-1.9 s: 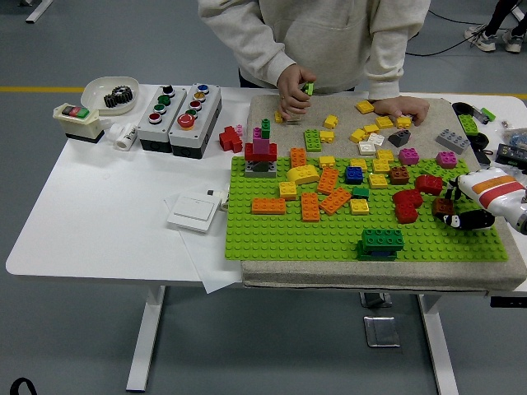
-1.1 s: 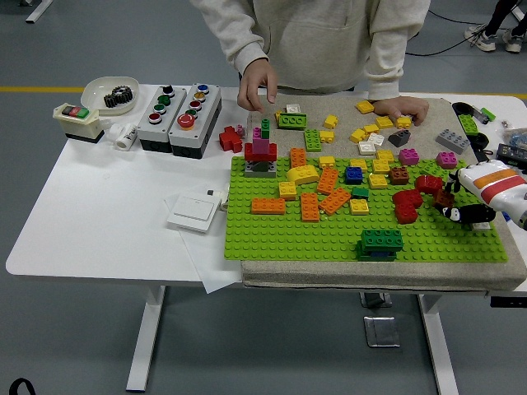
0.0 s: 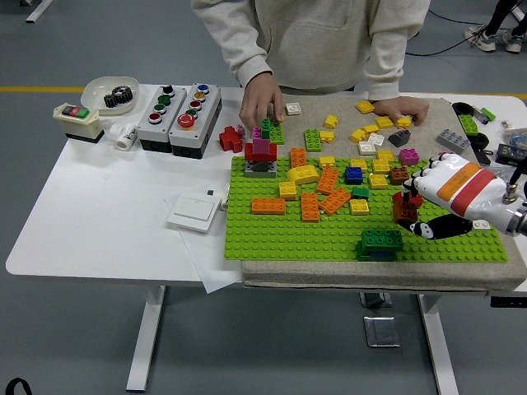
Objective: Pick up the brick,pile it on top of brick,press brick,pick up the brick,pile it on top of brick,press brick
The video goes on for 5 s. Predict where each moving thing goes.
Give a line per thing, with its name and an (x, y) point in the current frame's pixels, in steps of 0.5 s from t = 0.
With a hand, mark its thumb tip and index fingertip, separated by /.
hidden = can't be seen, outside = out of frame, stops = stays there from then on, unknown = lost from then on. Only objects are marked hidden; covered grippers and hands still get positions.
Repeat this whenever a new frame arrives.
brown square brick: (405, 212) (386, 234) stops
white five-fingered robot hand: (400, 223)/(405, 202) (385, 245)/(385, 221) (382, 245)/(384, 222) (383, 247)/(385, 224) (385, 246)/(387, 223) (383, 249)/(385, 225) (382, 248)/(384, 224) (383, 249)/(384, 225) (385, 249)/(385, 225) (385, 249)/(380, 224) (383, 246)/(376, 213)
human hand on the left: (279, 119)/(263, 124) (290, 96)/(281, 106) (291, 102)/(276, 113) (303, 102)/(288, 113) (306, 109)/(294, 117) (306, 109)/(291, 118) (306, 109)/(291, 118) (306, 109)/(291, 118) (306, 105)/(291, 118) (306, 104)/(291, 118) (304, 108)/(296, 117)

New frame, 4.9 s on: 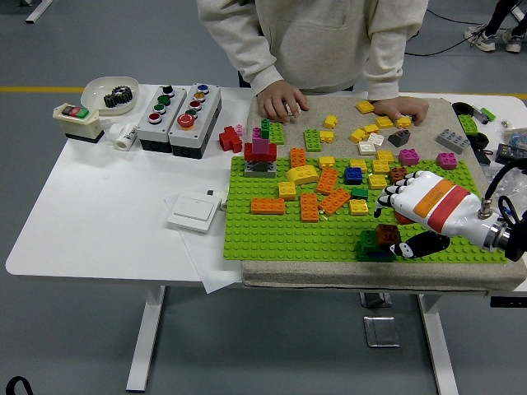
white five-fingered robot hand: (383, 247)/(375, 216) (384, 241)/(378, 200) (386, 258)/(383, 220) (385, 271)/(383, 235) (380, 276)/(381, 241) (379, 277)/(380, 243) (378, 280)/(378, 244) stops
human hand on the left: (306, 109)/(296, 116) (299, 108)/(294, 119) (298, 110)/(293, 121) (298, 112)/(293, 121) stops

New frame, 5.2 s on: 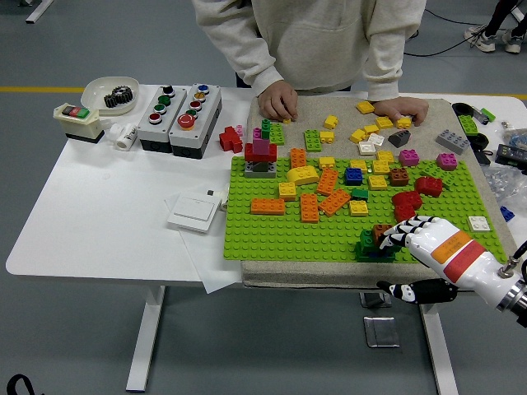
red square brick: (406, 213) (406, 213) (406, 213) (406, 213) hidden (387, 214) stops
red rounded brick: (408, 199) (408, 199) (408, 199) (408, 199) (408, 199) (416, 204) (422, 215) stops
white five-fingered robot hand: (377, 285)/(379, 251) (375, 281)/(378, 248) (373, 277)/(375, 245) (371, 283)/(373, 249) (371, 265)/(373, 233) (414, 198)/(421, 171) (454, 166)/(463, 140) (471, 179)/(482, 148) (459, 179)/(474, 148) (452, 177)/(466, 149) (452, 178)/(466, 151)
human hand on the left: (294, 114)/(292, 119) (292, 113)/(287, 118) (294, 111)/(287, 120) (368, 120)/(374, 133) (414, 193)/(412, 209) (414, 194)/(418, 213) (406, 184)/(409, 207) (318, 91)/(313, 105) (194, 5)/(189, 13) outside outside
human hand on the right: (375, 110)/(396, 123) (375, 110)/(396, 123) (375, 110)/(396, 123) (375, 110)/(396, 123) (375, 110)/(396, 123) (375, 110)/(396, 123) (375, 110)/(396, 123) (380, 106)/(402, 120) (357, 84)/(381, 101) (148, 49)/(161, 44) outside

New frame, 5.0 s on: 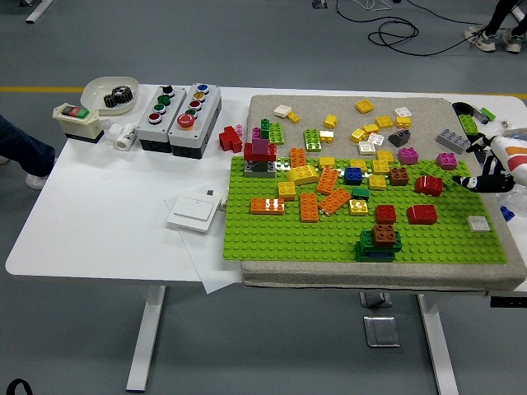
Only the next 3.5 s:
white five-fingered robot hand: (452, 178)/(466, 151) (454, 169)/(473, 139) (459, 142)/(482, 125) (491, 116)/(482, 125) (516, 108)/(486, 126) (525, 108)/(494, 122) (525, 116)/(498, 127) (525, 122)/(506, 134)

